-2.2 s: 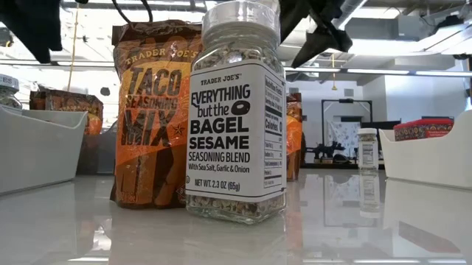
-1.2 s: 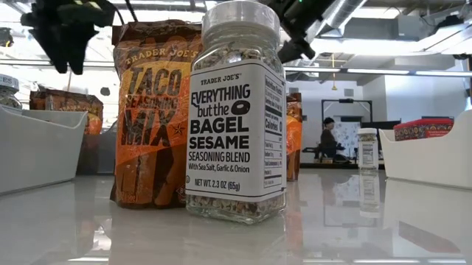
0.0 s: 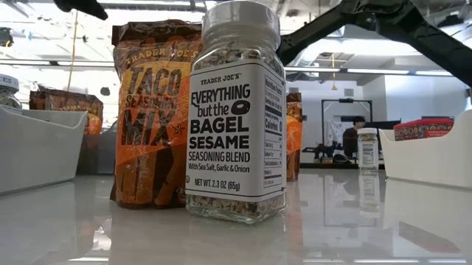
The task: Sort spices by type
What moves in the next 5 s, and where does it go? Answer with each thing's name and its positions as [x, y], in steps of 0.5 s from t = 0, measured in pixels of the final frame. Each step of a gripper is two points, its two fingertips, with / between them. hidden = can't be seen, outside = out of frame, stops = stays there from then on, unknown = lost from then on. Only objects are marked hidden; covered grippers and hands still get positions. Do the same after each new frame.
orange taco seasoning packet: hidden hidden hidden [140, 74] [135, 112] [134, 126] [133, 134] stops
robot's left gripper: [114, 13]/outside [96, 34]/[77, 14] [84, 21]/outside [82, 19]/outside [82, 19]/outside [82, 20]/outside [82, 21]/outside [87, 24]/outside [97, 35]/outside [137, 14]/outside [167, 63]/[194, 49]
robot's right gripper: [239, 141]/[251, 140] [224, 120]/[224, 120] [161, 28]/[161, 29] [142, 67]/[143, 67] [141, 112]/[142, 112] [139, 121]/[143, 121] [144, 98]/[147, 99] [193, 61]/[196, 64] [278, 54]/[280, 55] [340, 50]/[342, 55] [348, 15]/[348, 21]

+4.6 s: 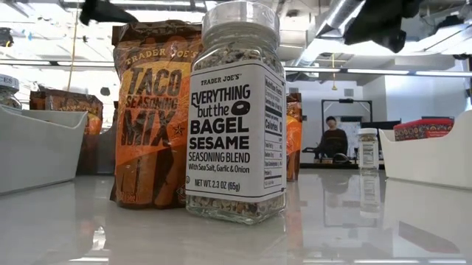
red smoked paprika tin: hidden hidden hidden hidden hidden hidden [269, 38] [316, 54] [311, 138] [308, 149] [308, 149]
robot's left gripper: [146, 16]/outside [163, 74]/[191, 63] [153, 118]/[181, 114] [153, 140]/[181, 138] [159, 143]/[175, 142] [213, 98]/[226, 93] [276, 19]/[287, 1] [312, 56]/[329, 36] [289, 139]/[309, 132] [276, 76]/[294, 55] [212, 16]/[215, 1]
robot's right gripper: [343, 40]/[344, 46] [349, 16]/[348, 22] [347, 18]/[346, 24] [340, 28]/[341, 33] [339, 29]/[340, 34] [340, 29]/[340, 34] [350, 45]/[351, 49] [355, 51]/[356, 55] [360, 55]/[361, 60] stops

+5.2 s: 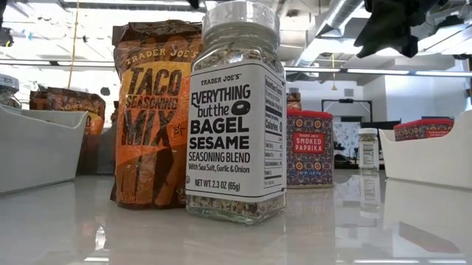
red smoked paprika tin: [308, 149] [308, 149] [308, 149] [308, 149] [307, 149] [339, 129] [394, 95] [448, 62] [463, 63] [469, 73] [471, 79]
robot's left gripper: [202, 7]/outside [170, 32]/[167, 13] [136, 65]/[133, 45] [130, 63]/[119, 39] [129, 63]/[116, 39] [129, 63]/[115, 40] [129, 63]/[116, 40] [130, 64]/[119, 42] [130, 64]/[119, 42] [132, 66]/[123, 44] [134, 67]/[127, 47]
robot's right gripper: [354, 48]/[357, 56] [349, 39]/[357, 62] [313, 29]/[299, 43] [298, 96]/[279, 99] [311, 140]/[291, 135] [302, 116]/[290, 116] [353, 33]/[341, 42] [463, 45]/[437, 54] outside outside outside

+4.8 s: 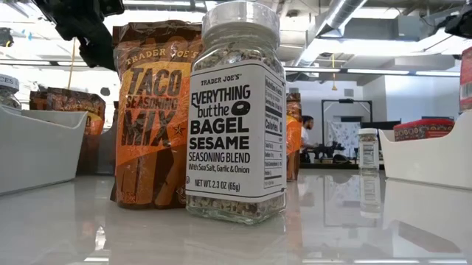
red smoked paprika tin: [471, 79] hidden hidden [471, 146] stops
robot's right gripper: outside outside outside outside outside outside outside outside outside/[446, 96] outside/[443, 115] outside/[448, 94]

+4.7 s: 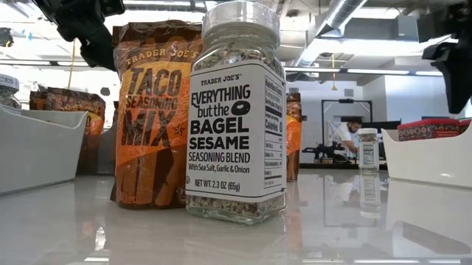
orange taco seasoning packet: [279, 138] [279, 138] [279, 138] [279, 138] hidden hidden [133, 68] [127, 102] [124, 125] [124, 130] [124, 130]
robot's left gripper: [135, 67]/[128, 49] [135, 67]/[128, 49] [134, 65]/[125, 46] [116, 26]/outside [104, 21]/outside [98, 30]/[77, 5] [98, 30]/[77, 5] [97, 31]/[76, 6] [97, 32]/[76, 6] [96, 33]/[77, 5] [108, 45]/[100, 21]
robot's right gripper: outside/[448, 113] [449, 71]/[423, 84] [322, 37]/[320, 53] [265, 78]/[265, 84] [273, 125]/[273, 125] [194, 31]/[194, 31] [144, 52]/[144, 52] [140, 94]/[140, 94] [137, 93]/[140, 94] [151, 57]/[161, 65] [233, 42]/[241, 48]

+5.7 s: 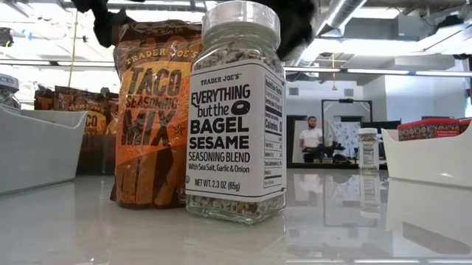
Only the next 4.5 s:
robot's left gripper: [157, 30]/[153, 0] outside outside outside outside [7, 61]/outside [0, 18]/outside outside outside outside
robot's right gripper: [253, 74]/[261, 77] [350, 54]/[351, 72] [360, 58]/[356, 74] [359, 59]/[355, 74] [359, 59]/[355, 74] [359, 59]/[355, 74] [358, 63]/[354, 77] [351, 68]/[349, 81] stops

